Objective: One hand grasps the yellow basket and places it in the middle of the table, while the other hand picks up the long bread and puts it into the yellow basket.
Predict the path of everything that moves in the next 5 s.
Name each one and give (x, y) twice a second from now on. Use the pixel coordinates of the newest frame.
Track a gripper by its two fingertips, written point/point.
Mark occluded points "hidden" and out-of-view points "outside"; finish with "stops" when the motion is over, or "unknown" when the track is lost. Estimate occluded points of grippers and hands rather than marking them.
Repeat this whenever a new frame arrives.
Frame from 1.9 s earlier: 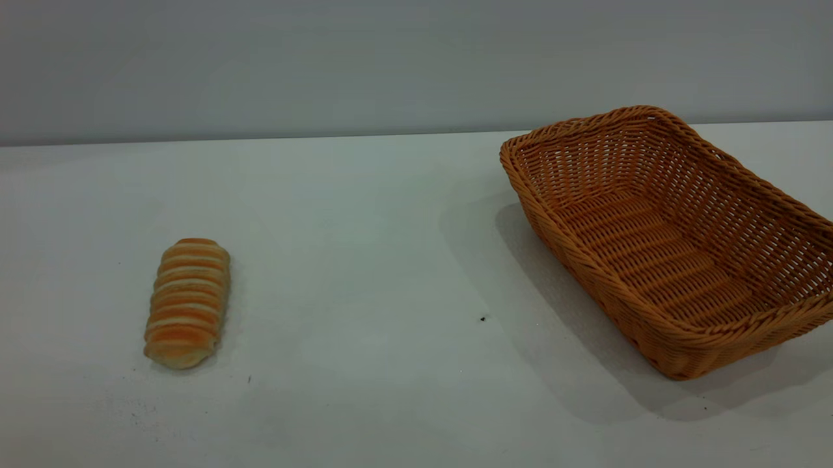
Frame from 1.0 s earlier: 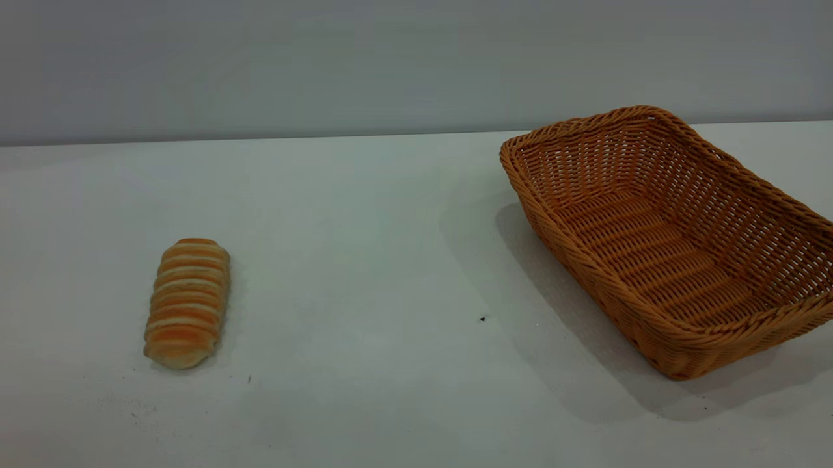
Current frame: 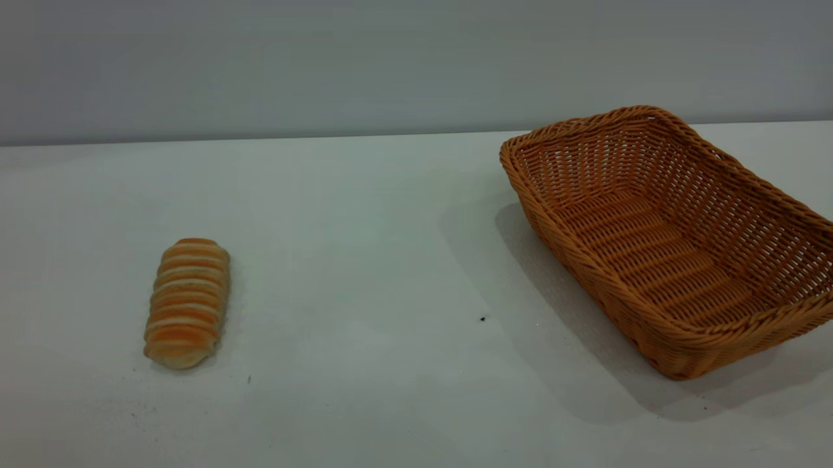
woven wicker basket: (674, 242) (674, 242) (674, 242) (674, 242) (674, 242) (674, 242) (673, 242) (653, 249) (564, 278) (446, 280) (426, 285)
robot's right gripper: outside outside outside (807, 266)/outside (765, 251)/(831, 293) (812, 257)/outside (785, 300)/outside (760, 316)/(786, 334) (719, 285)/(729, 290) (600, 259)/(608, 263) (574, 259)/(605, 266)

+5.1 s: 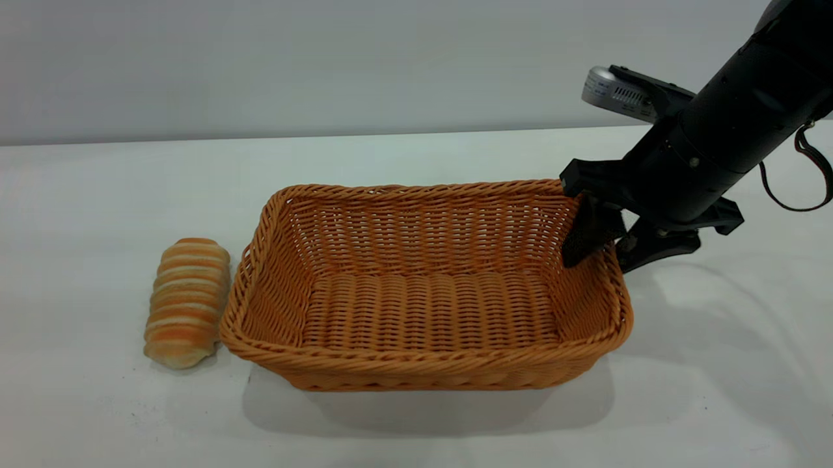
long ridged bread: (187, 303) (187, 303) (187, 303) (187, 303) (187, 303) (187, 303) (181, 240) (242, 147) (360, 191) (371, 259) (374, 273)
robot's left gripper: outside outside outside/(70, 209) (103, 251)/(163, 246) (167, 271)/(219, 264) (185, 302)/(222, 298) (166, 273)/(173, 273) (252, 112)/(260, 112) (372, 200)/(381, 202) (362, 179)/(417, 191) (209, 4)/(257, 25)
robot's right gripper: (569, 256)/(612, 265) (558, 153)/(612, 158) outside outside outside outside outside outside outside outside outside

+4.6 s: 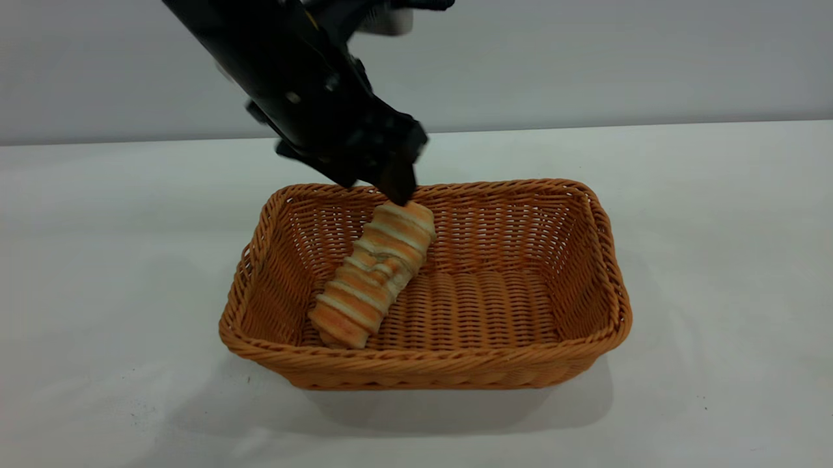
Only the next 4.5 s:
robot's left gripper: (353, 174)/(405, 191) outside outside outside outside outside outside outside outside outside

